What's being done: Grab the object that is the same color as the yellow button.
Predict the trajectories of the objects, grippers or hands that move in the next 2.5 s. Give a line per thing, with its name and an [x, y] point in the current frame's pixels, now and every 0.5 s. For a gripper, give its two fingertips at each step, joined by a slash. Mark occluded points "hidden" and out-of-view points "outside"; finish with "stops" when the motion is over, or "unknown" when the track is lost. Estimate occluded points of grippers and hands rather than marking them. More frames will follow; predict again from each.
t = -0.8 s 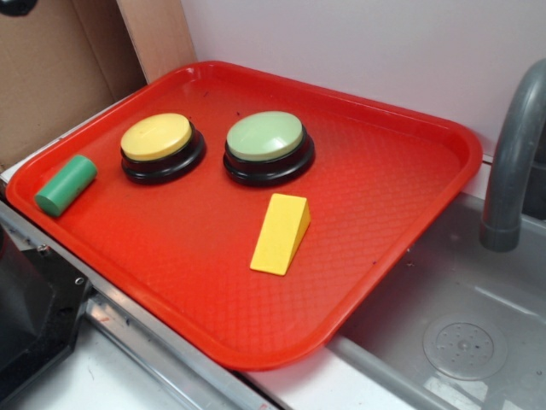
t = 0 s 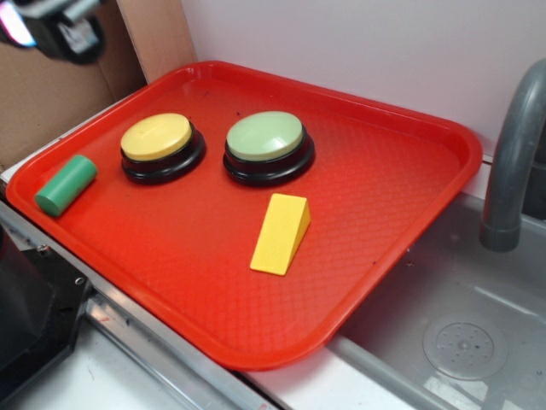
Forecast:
robot's right gripper: [38, 49]/[84, 58] [163, 127]/[224, 132] [240, 205]/[313, 211] [265, 231]/[336, 236] [282, 234]/[329, 236] [272, 233]/[310, 238]

